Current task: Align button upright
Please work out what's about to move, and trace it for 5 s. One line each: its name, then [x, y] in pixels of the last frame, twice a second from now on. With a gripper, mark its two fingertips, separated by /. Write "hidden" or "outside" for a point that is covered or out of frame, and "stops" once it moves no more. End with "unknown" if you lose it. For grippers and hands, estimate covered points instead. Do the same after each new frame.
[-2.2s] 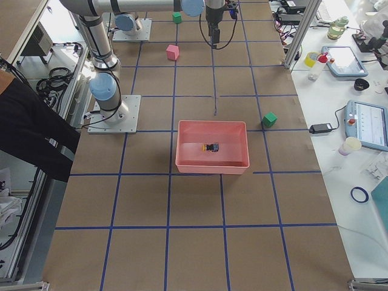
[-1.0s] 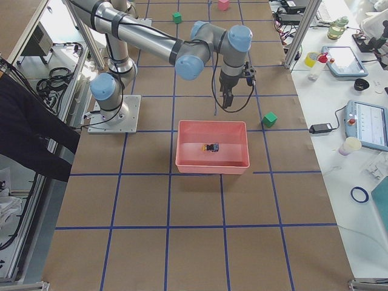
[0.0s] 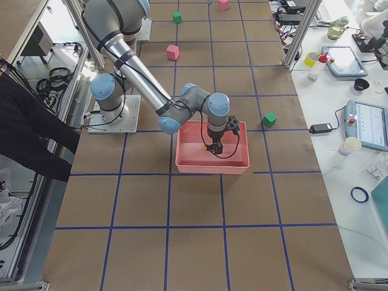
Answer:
yellow-capped push button: [211, 147] [211, 147] [211, 147] [211, 147] [211, 147] [211, 147] [212, 147] [213, 146] [214, 144] [215, 141] [221, 106]
robot's right gripper: [212, 137]/[217, 153] [210, 138]/[215, 153] [210, 138]/[214, 154] [211, 139]/[214, 155] [211, 139]/[214, 155] [211, 141]/[214, 156] [211, 141]/[214, 157] [213, 144]/[215, 156] [214, 146]/[215, 153] [218, 140]/[219, 147] [230, 104]/[233, 110]

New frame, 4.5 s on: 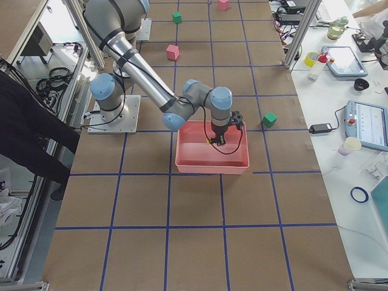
yellow-capped push button: [215, 141] [222, 103] [228, 68] [223, 63] [219, 58] [217, 58] [215, 60] [213, 62] stops
robot's left gripper: outside outside outside outside outside outside outside outside outside outside/[197, 5] [193, 13]/[194, 20]
robot's right gripper: [218, 138]/[220, 145] [231, 101]/[233, 107] [230, 64]/[231, 69] [222, 50]/[223, 55] [219, 54]/[220, 58] [218, 58]/[219, 62] [215, 61]/[216, 65] [215, 60]/[216, 65] [217, 48]/[219, 58] [216, 38]/[217, 48] [212, 32]/[214, 43]

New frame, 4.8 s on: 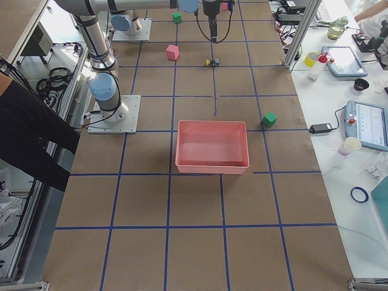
robot's left gripper: [195, 8]/[196, 15] [189, 15]/[190, 23] [183, 20]/[184, 27] [189, 27]/[189, 34] [192, 39]/[191, 46] [198, 45]/[197, 52] [204, 50]/[203, 57] [209, 54]/[208, 61] [210, 57]/[210, 64] stops
robot's right gripper: [213, 30]/[214, 42] [212, 34]/[214, 46] [211, 34]/[213, 46] [211, 35]/[213, 47] stops

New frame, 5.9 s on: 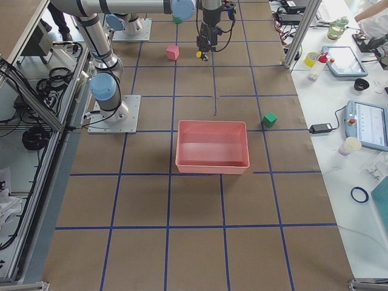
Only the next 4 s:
robot's left gripper: [199, 55]/[202, 57] [199, 54]/[203, 55] [196, 53]/[201, 54] [194, 55]/[199, 56] [195, 56]/[200, 57] [196, 49]/[210, 51] [209, 33]/[222, 34] [213, 4]/[220, 9] outside

